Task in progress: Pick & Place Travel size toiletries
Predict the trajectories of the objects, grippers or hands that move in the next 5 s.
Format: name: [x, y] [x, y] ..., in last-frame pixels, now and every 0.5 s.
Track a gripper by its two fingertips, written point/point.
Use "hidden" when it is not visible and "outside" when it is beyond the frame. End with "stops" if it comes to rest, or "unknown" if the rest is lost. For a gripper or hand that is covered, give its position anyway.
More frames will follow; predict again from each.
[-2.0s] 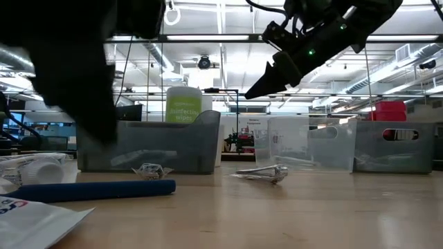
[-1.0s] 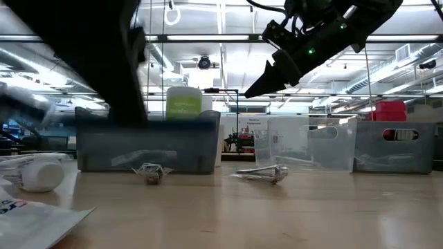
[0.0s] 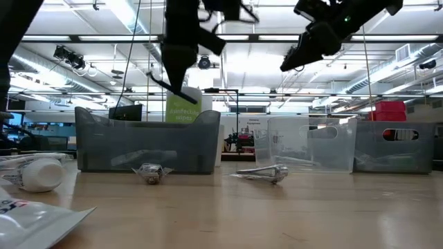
blue toothbrush: [172, 89] [175, 124] [177, 150] [180, 160] stops
white toothpaste tube: [30, 174] [30, 174] [30, 174] [30, 174] [30, 174] [30, 174] [30, 174] [30, 174] [56, 158] [121, 117] [186, 77]
robot's left gripper: [176, 92]/[176, 92] [180, 118]/[180, 119] [174, 135]/[174, 137] [179, 131]/[180, 134] [155, 78]/[153, 77] [118, 60]/[122, 56] [177, 44]/[173, 33] [134, 123]/[106, 115] [57, 163]/[3, 168] [37, 189]/outside [179, 90]/[177, 91]
robot's right gripper: [282, 70]/[282, 69] [292, 79]/[292, 79] [296, 87]/[296, 86] [295, 86]/[295, 86] [291, 80]/[291, 82] [292, 79]/[291, 81] [286, 73]/[285, 75] [285, 71]/[284, 74] stops

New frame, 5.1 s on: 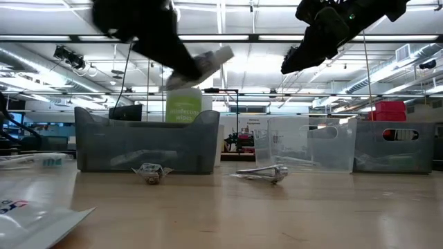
white toothpaste tube: [199, 69] [184, 123] [172, 152] [172, 158] stops
small plastic-wrapped tube: [262, 174] [262, 174] [262, 174] [262, 174] [262, 174] [262, 174] [260, 173] [256, 169] [268, 150] [284, 111] [300, 71]
robot's left gripper: [198, 77]/[199, 78] [170, 129]/[171, 129] [173, 127]/[178, 125] [209, 69]/[214, 62] [164, 30]/[167, 27] [160, 67]/[164, 66] [179, 80]/[185, 77] [186, 78]/[190, 74] stops
robot's right gripper: [283, 69]/[283, 72] [283, 69]/[283, 72] [283, 69]/[283, 72] [270, 45]/[271, 51] outside [273, 82]/[273, 94] [263, 157]/[269, 157] [262, 178]/[266, 176] [282, 125]/[282, 125] [308, 52]/[309, 53] [309, 72]/[310, 72]

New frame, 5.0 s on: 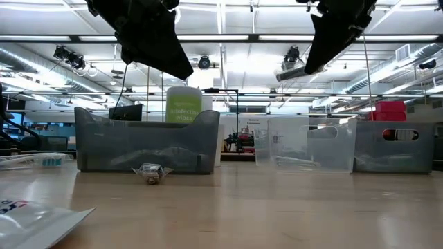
small plastic-wrapped tube: [300, 71] [302, 94] [298, 107] [296, 126] [295, 145] [293, 160] stops
toothbrush in clear wrapper: [28, 162] [28, 162] [28, 162] [28, 162] [28, 162] [28, 162] [28, 162] [28, 162] [27, 162] [26, 151] [52, 87]
robot's left gripper: [187, 77]/[192, 73] [190, 74]/[195, 69] [191, 73]/[195, 69] [191, 73]/[195, 69] [191, 73]/[195, 69] [198, 67]/[202, 60] [115, 93]/[117, 90] [20, 103]/[21, 106] outside/[0, 165] [5, 167]/[6, 169] [56, 90]/[58, 90]
robot's right gripper: [309, 72]/[310, 72] [311, 94]/[313, 94] [306, 108]/[308, 107] [295, 131]/[297, 130] [260, 113]/[267, 115] [217, 44]/[220, 57] [259, 61]/[256, 75] [277, 45]/[269, 62] [296, 30]/[283, 51] [266, 25]/[258, 41] [230, 29]/[229, 36]

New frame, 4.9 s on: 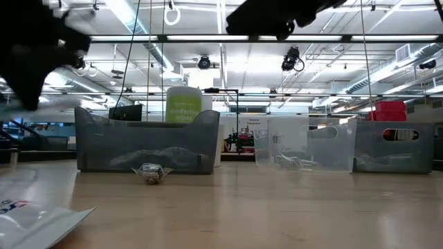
toothbrush in clear wrapper: [31, 108] [137, 6] [189, 5] [194, 11] [206, 23] [268, 47] [330, 71] [339, 90] [335, 106] [331, 123] [349, 138]
robot's left gripper: [28, 112]/[30, 113] outside outside outside outside [201, 11]/[208, 4] [202, 12]/[209, 5] [202, 12]/[209, 5] [203, 14]/[210, 7] stops
robot's right gripper: [232, 22]/[231, 30] [209, 7]/[211, 32] outside/[193, 10] [191, 7]/[194, 20] [192, 15]/[192, 17] [223, 55]/[223, 56] [332, 86]/[333, 86] [357, 121]/[360, 120] [337, 120]/[343, 119] [320, 109]/[328, 106] [333, 131]/[339, 128]

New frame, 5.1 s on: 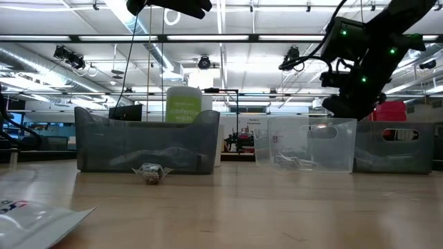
toothbrush in clear wrapper: [353, 141] [355, 142] [365, 148] [375, 153] [378, 156] [379, 159] [377, 160] stops
robot's left gripper: [204, 15]/[210, 8] [204, 15]/[210, 9] [204, 15]/[210, 8] [204, 15]/[210, 8] [204, 15]/[210, 8] [204, 15]/[211, 8] [204, 15]/[210, 8] [204, 15]/[210, 8] [204, 16]/[211, 8] [204, 15]/[210, 5] [213, 52]/[221, 37]
robot's right gripper: [334, 134]/[340, 130] [334, 134]/[336, 133] [352, 132]/[352, 132] [360, 138]/[360, 138] [335, 131]/[335, 131] [345, 151]/[345, 151] [310, 113]/[310, 113] [289, 98]/[290, 98] [290, 106]/[290, 106] [281, 97]/[281, 97] [280, 96]/[280, 96]

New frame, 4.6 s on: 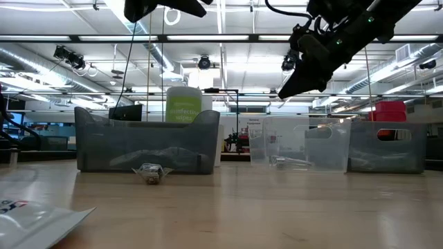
small plastic-wrapped tube: [152, 173] [152, 173] [152, 173] [152, 173] [152, 173] [152, 173] [151, 173] [145, 172] [140, 172] [179, 138] [238, 86]
robot's left gripper: [204, 15]/[210, 4] [213, 54]/[221, 38] outside outside [157, 120]/[192, 94] [142, 165]/[176, 154] [129, 170]/[162, 163] [134, 169]/[166, 162] [116, 199]/[149, 197] [180, 154]/[190, 152] [236, 101]/[245, 97]
robot's right gripper: [280, 96]/[280, 96] [280, 96]/[280, 96] [280, 96]/[280, 96] [277, 92]/[277, 92] [274, 88]/[275, 89] [273, 87]/[274, 87] [272, 86]/[273, 86] [272, 85]/[272, 86] [272, 86]/[272, 86] [272, 85]/[272, 86] [278, 70]/[278, 70]

